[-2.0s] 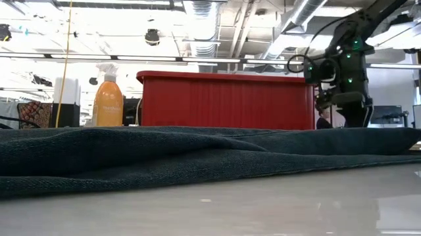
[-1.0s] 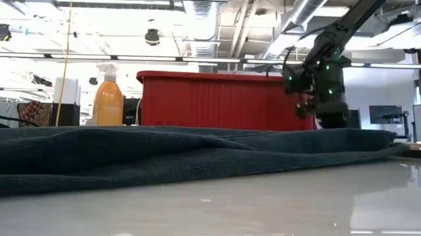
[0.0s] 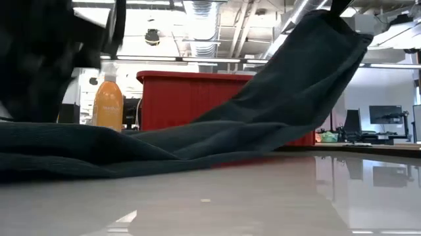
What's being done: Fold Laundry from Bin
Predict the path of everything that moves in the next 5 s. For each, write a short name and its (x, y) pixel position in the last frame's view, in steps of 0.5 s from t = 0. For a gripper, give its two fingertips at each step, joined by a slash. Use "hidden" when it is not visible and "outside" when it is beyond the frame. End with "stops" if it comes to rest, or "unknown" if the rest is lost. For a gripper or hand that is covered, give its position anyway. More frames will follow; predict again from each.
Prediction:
dark blue jeans: (201, 131) (203, 131) (212, 132) (205, 133) (208, 128) (202, 126) (180, 128) (158, 131) (154, 129) stops
left gripper: (42, 134)/(49, 133) (185, 138)/(190, 135) (267, 146)/(272, 143) (281, 130)/(285, 127) (169, 69)/(172, 66) (111, 32)/(114, 30) (134, 31)/(138, 28) (158, 29)/(162, 26) (104, 41)/(109, 37) (73, 19)/(79, 16) (49, 78)/(55, 76)
right gripper: (332, 15)/(337, 16) (327, 10)/(332, 12) outside outside outside outside outside outside outside (248, 40)/(257, 51) (248, 89)/(256, 96)

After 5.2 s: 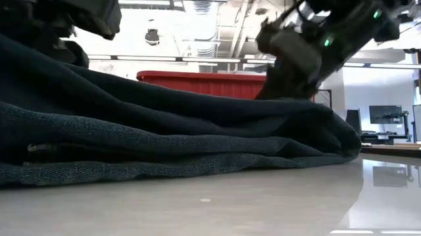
dark blue jeans: (151, 129) (137, 125) (155, 132) (155, 134) (155, 134) (152, 138) (185, 144) (194, 146) stops
left gripper: (39, 102)/(46, 100) outside (18, 28)/(25, 26) (112, 74)/(117, 68) (115, 114)/(120, 111) (96, 130)/(102, 128) (88, 124)/(94, 122) (88, 121)/(94, 120) (89, 121)/(95, 119) (91, 120)/(97, 118) (93, 117)/(100, 115)
right gripper: (249, 109)/(256, 114) (247, 131)/(252, 134) (236, 69)/(239, 75) (230, 65)/(235, 75) (237, 77)/(241, 86) (272, 125)/(278, 129) (321, 90)/(330, 92) (310, 95)/(319, 97) (284, 115)/(293, 118) (268, 126)/(277, 128) (269, 123)/(276, 125)

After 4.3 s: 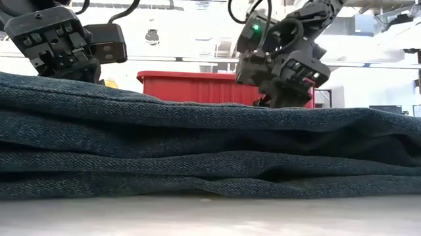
dark blue jeans: (194, 146) (195, 146) (195, 147) (193, 141) (195, 141) (197, 145) (198, 147) (200, 149) (201, 151) (197, 149) (173, 149)
left gripper: (89, 121)/(96, 119) (92, 118)/(99, 116) (95, 115)/(102, 113) (119, 95)/(125, 92) (130, 96)/(136, 94) (121, 124)/(127, 122) (115, 140)/(121, 138) (112, 147)/(118, 145) (108, 153)/(115, 150) (96, 151)/(104, 149) (85, 137)/(93, 133)
right gripper: (268, 128)/(277, 130) (268, 124)/(276, 126) (269, 121)/(276, 123) (270, 119)/(276, 120) (270, 121)/(276, 122) (269, 126)/(275, 127) (269, 127)/(274, 129) (267, 126)/(272, 128) (268, 127)/(273, 129) (280, 126)/(285, 129) (289, 97)/(292, 101)

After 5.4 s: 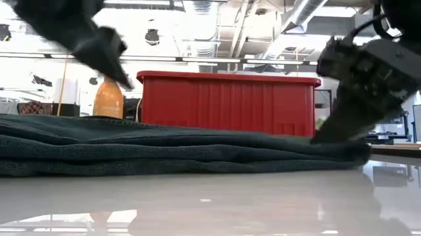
dark blue jeans: (168, 149) (176, 150) (176, 150) (176, 150) (176, 150) (176, 150) (176, 150) (176, 150) (176, 150) (185, 150) (209, 152)
left gripper: (128, 88)/(132, 87) (170, 136)/(177, 134) (177, 109)/(183, 105) (214, 83)/(225, 72) (220, 135)/(227, 130) (185, 90)/(192, 80) (139, 93)/(146, 83) (93, 116)/(99, 108) (99, 97)/(104, 87) (142, 118)/(149, 112) (174, 145)/(181, 143)
right gripper: (310, 141)/(315, 144) (328, 120)/(333, 124) (245, 84)/(248, 91) (234, 112)/(238, 118) (223, 134)/(227, 137) (221, 137)/(225, 141) (228, 126)/(232, 130) (237, 112)/(241, 116) (271, 96)/(275, 101) (303, 125)/(312, 128) (316, 149)/(329, 152)

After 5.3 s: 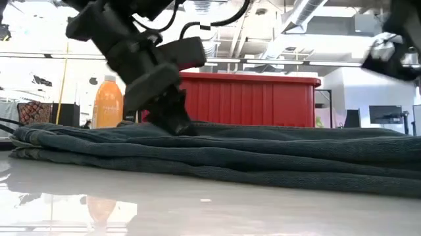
dark blue jeans: (237, 155) (237, 155) (237, 155) (237, 155) (237, 155) (255, 137) (272, 119) (278, 109) (276, 105) (273, 102) (276, 108)
left gripper: (191, 144)/(198, 141) (214, 115)/(218, 112) (223, 112)/(227, 108) (224, 115)/(228, 111) (224, 115)/(229, 111) (243, 125)/(248, 121) (262, 134)/(267, 131) (266, 137)/(271, 134) (260, 136)/(265, 132) (253, 134)/(259, 131) (294, 128)/(300, 125)
right gripper: outside outside (402, 106)/(420, 111) (408, 108)/(420, 120) (394, 137)/(420, 157) outside outside outside outside outside outside

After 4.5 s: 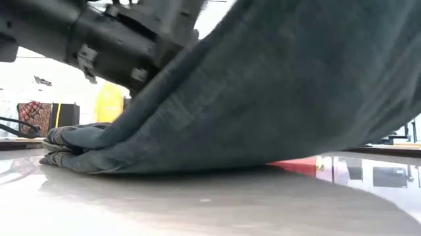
dark blue jeans: (273, 102) (276, 108) (280, 115) (257, 115) (253, 115) (261, 115) (269, 115) (276, 115) (260, 115) (244, 115) (235, 115)
left gripper: (253, 134)/(259, 131) (294, 128)/(300, 125) (335, 121)/(341, 118) (217, 47)/(221, 44) (138, 125)/(143, 121) (155, 129)/(160, 125) (172, 134)/(177, 130) (189, 139)/(194, 135) (175, 123)/(180, 119) (147, 110)/(151, 107) (130, 132)/(135, 129)

